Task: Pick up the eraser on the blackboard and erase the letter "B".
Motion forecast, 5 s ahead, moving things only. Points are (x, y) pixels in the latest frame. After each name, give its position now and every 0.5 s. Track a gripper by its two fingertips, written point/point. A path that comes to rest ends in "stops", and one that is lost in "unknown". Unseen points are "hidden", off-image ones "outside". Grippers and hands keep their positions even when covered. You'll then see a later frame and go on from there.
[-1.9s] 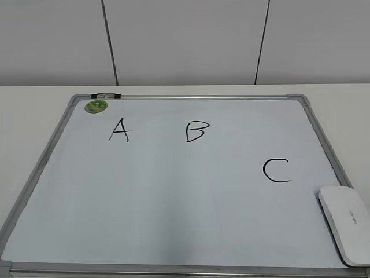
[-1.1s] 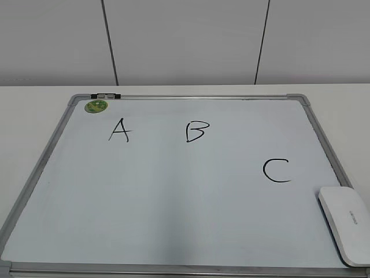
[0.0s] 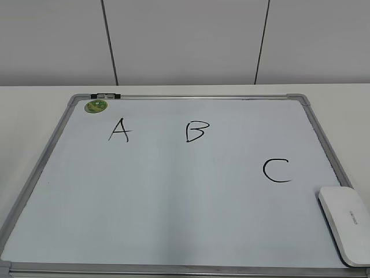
left gripper: outside outside (11, 136)/(0, 136) (22, 140)/(2, 140) (37, 145)/(8, 144) (43, 148)/(18, 148) (45, 158)/(25, 158) (42, 161)/(25, 162) (41, 162)/(28, 163) (43, 164)/(35, 164) (43, 164)/(36, 164)

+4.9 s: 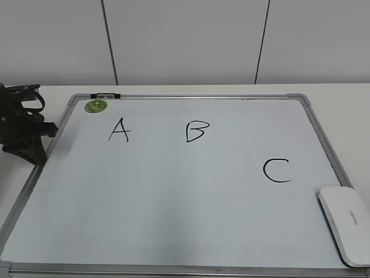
white board eraser: (349, 225) (349, 225) (349, 225) (349, 225) (349, 225) (349, 225) (349, 225) (349, 225) (349, 225) (350, 224) (355, 208)
right gripper: outside outside outside outside outside (358, 221)/(369, 220) (338, 223)/(369, 221) (331, 224)/(369, 222) (329, 226)/(369, 223) (329, 228)/(369, 225) (333, 212)/(369, 209)

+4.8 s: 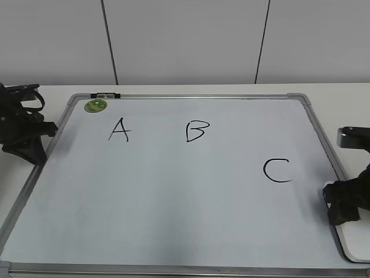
white board eraser: (353, 221) (358, 182) (327, 134) (281, 109) (237, 117) (226, 128) (211, 132) (196, 135) (189, 136) (219, 124) (219, 102)
right gripper: (331, 225)/(369, 221) (338, 186)/(369, 182) (303, 137)/(351, 131) (260, 112)/(302, 105) (220, 119)/(254, 112) (210, 131)/(242, 124) (196, 135)/(227, 127) (181, 140)/(212, 129) (174, 141)/(205, 129) (204, 128)/(234, 119) (203, 105)/(235, 97)

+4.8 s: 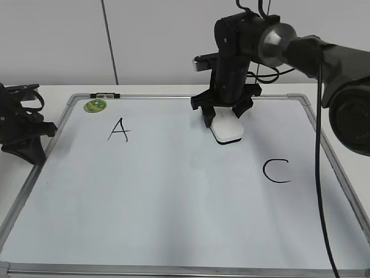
white board eraser: (223, 123) (216, 73) (247, 52) (327, 87) (334, 124) (326, 140) (319, 151) stops
left gripper: (42, 164)/(35, 164) (42, 164)/(35, 164) (42, 164)/(35, 164) (42, 164)/(35, 164) (42, 164)/(35, 164) (42, 164)/(35, 164) (42, 164)/(35, 164) (43, 165)/(33, 165) (41, 155)/(28, 157) (21, 91)/(15, 93) (2, 27)/(1, 29)
right gripper: (208, 127)/(238, 118) (199, 75)/(233, 67) (230, 56)/(268, 43) (305, 93)/(348, 82) (313, 127)/(356, 123) (307, 143)/(348, 140) (301, 154)/(339, 152) (304, 139)/(343, 138) (309, 115)/(349, 115) outside outside

